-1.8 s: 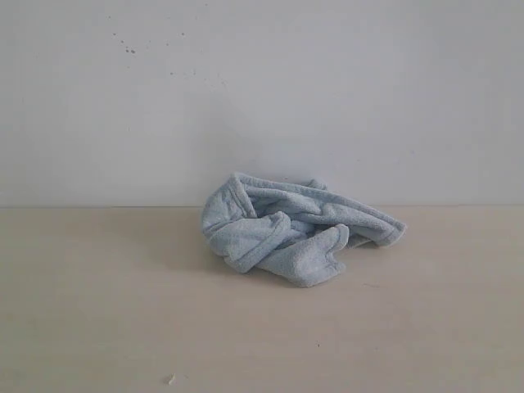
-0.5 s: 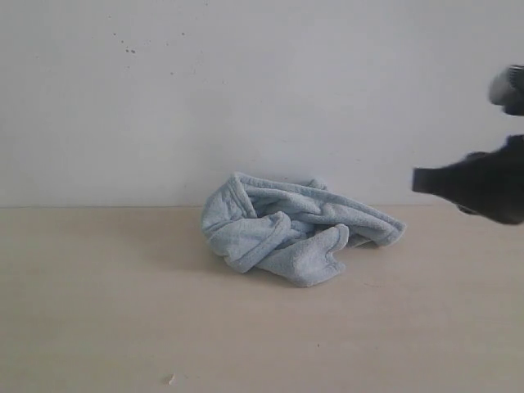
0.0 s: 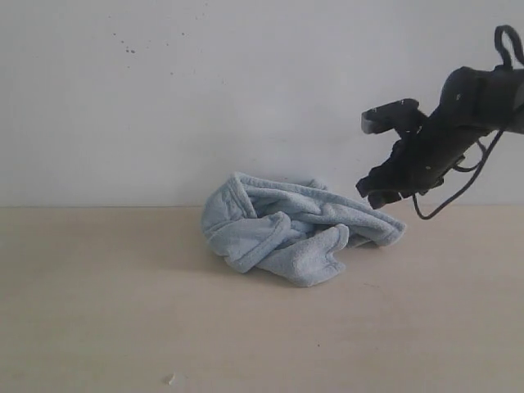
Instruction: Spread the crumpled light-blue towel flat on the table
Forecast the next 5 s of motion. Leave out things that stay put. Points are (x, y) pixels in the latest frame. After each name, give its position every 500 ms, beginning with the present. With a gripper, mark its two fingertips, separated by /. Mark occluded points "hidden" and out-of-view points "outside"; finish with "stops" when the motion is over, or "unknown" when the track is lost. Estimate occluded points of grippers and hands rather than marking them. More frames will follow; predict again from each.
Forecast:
light-blue towel: (290, 228) (290, 228) (289, 227) (288, 225) (362, 247) (433, 311) (446, 328) (446, 329) (446, 334) stops
robot's left gripper: outside outside outside outside outside outside outside outside outside (162, 261)/(188, 277) (381, 262)/(414, 272)
robot's right gripper: (368, 206)/(397, 195) (380, 229)/(405, 219) (371, 244)/(386, 238) (371, 222)/(374, 222) (477, 221)/(481, 221) outside outside outside outside outside outside

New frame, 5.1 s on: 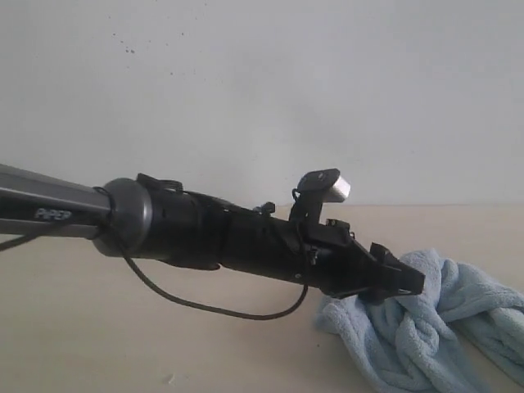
light-blue towel: (446, 336) (446, 336) (446, 336) (441, 335) (405, 333) (369, 331) (342, 333) (327, 341) (315, 348) (315, 350) (308, 352)
robot's left gripper: (389, 276)/(422, 286) (392, 298)/(424, 307) (393, 298)/(425, 306) (419, 311)/(424, 312) (318, 236)/(321, 237) (229, 258)/(232, 260) (235, 274)/(238, 276) (222, 232)/(224, 234) (189, 272)/(191, 275) stops
robot's right gripper: outside outside outside outside outside outside outside outside (444, 314)/(466, 300) (430, 317)/(431, 316) (416, 353)/(416, 353)

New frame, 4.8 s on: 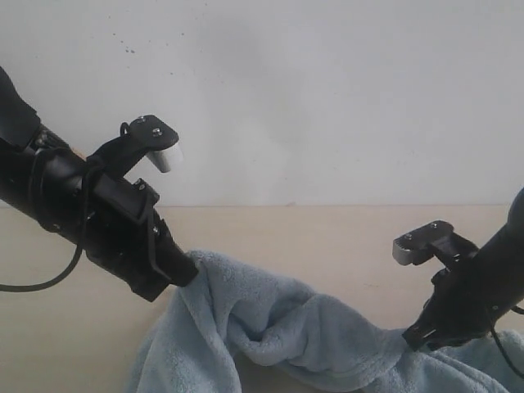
light-blue towel: (315, 350) (294, 355) (284, 351) (253, 341) (242, 343) (266, 371) (274, 386) (270, 389) stops
robot's left gripper: (188, 274)/(190, 277) (189, 265)/(191, 268) (182, 253)/(185, 256) (139, 180)/(141, 184) (122, 189)/(124, 193) outside outside (74, 365)/outside (130, 223)/(165, 256) (172, 273)/(207, 288) (174, 306)/(199, 315)
robot's right gripper: (423, 343)/(423, 343) (428, 387)/(434, 384) (443, 358)/(450, 354) (410, 363)/(416, 359) (396, 376)/(402, 372) (416, 340)/(422, 336) outside outside outside outside outside

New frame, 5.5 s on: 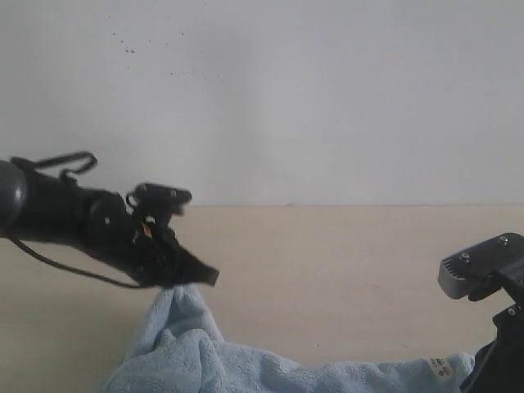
light-blue towel: (266, 386) (235, 352) (209, 356) (176, 360) (145, 362) (135, 362) (135, 362) (135, 362) (135, 363) (135, 365) (135, 368)
robot's left gripper: (182, 276)/(187, 278) (125, 149)/(131, 150) (62, 227)/(68, 230) (25, 207)/(31, 209) (23, 193)/(29, 195) (23, 193)/(29, 195) (23, 193)/(29, 195) (22, 198)/(29, 200) (22, 197)/(29, 199) (23, 192)/(29, 194) (23, 192)/(29, 194)
robot's right gripper: outside/(474, 391) (444, 329)/(451, 325) (396, 301)/(402, 298) (399, 391)/(405, 389) outside (390, 383)/(406, 368) outside/(293, 366) outside/(252, 350) (242, 360)/(244, 353) outside outside

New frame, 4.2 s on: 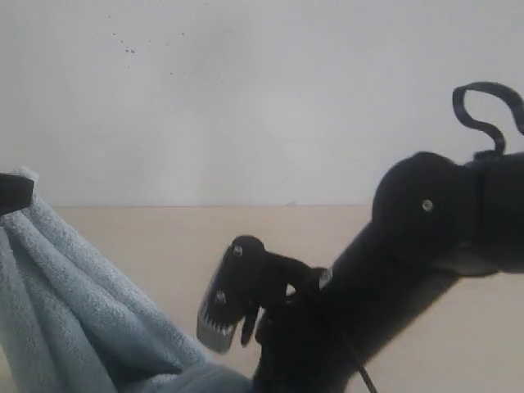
light-blue towel: (135, 364) (135, 366) (135, 369) (145, 365) (169, 352) (194, 339) (209, 352) (211, 374) (213, 376) (218, 382) (219, 383)
robot's left gripper: (23, 192)/(29, 194) (23, 192)/(29, 194) (23, 192)/(29, 194) (23, 192)/(29, 194) (23, 192)/(29, 194) (23, 192)/(29, 194) (21, 202)/(28, 204) (23, 202)/(29, 204) (23, 203)/(29, 205) (17, 240)/(24, 242) (18, 238)/(25, 241)
robot's right gripper: outside outside outside outside/(432, 374) outside outside (392, 278)/(393, 277) outside (451, 360)/(493, 330) (405, 336)/(439, 320) (417, 342)/(449, 325)

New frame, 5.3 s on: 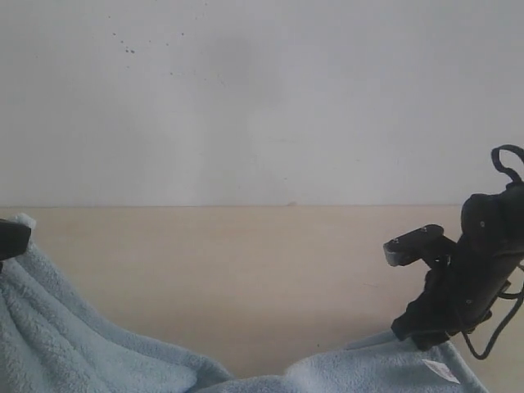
light-blue towel: (219, 383) (251, 370) (268, 373) (270, 385) (266, 373) (266, 374) (266, 358) (265, 346) (270, 356) stops
robot's left gripper: (18, 238)/(25, 241) (7, 228)/(13, 231) outside outside outside outside outside (7, 228)/(34, 238) outside/(26, 229) outside/(9, 280) outside
robot's right gripper: (415, 351)/(444, 335) (423, 307)/(426, 306) outside outside outside outside outside (472, 210)/(493, 201) (509, 216)/(511, 215) outside outside

